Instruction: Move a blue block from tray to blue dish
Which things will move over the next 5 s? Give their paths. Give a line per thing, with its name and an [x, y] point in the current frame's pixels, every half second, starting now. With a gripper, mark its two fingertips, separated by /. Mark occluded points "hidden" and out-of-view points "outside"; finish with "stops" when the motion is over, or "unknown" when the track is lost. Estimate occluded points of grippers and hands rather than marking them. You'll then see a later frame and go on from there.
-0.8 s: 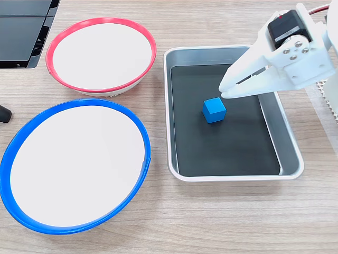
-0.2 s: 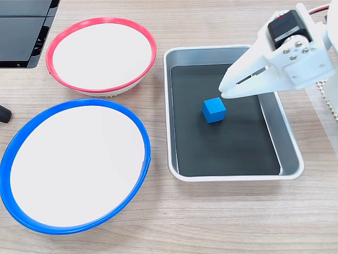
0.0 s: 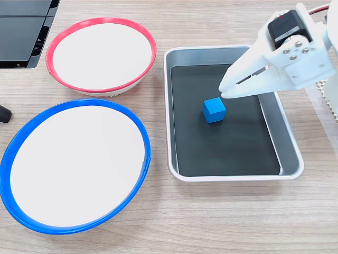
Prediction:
blue block: [214, 110] [214, 110] [214, 110] [214, 110] [214, 110] [199, 110] [163, 110] [127, 110] [89, 160] [81, 177] [81, 180]
white gripper: [220, 91]/[222, 96] [220, 91]/[222, 96] [220, 91]/[222, 96] [220, 90]/[222, 98] [217, 82]/[216, 103] [200, 81]/[195, 108] [161, 91]/[152, 111] [123, 101]/[108, 115] [86, 154]/[76, 168] [111, 116]/[109, 125] [165, 78]/[167, 83]

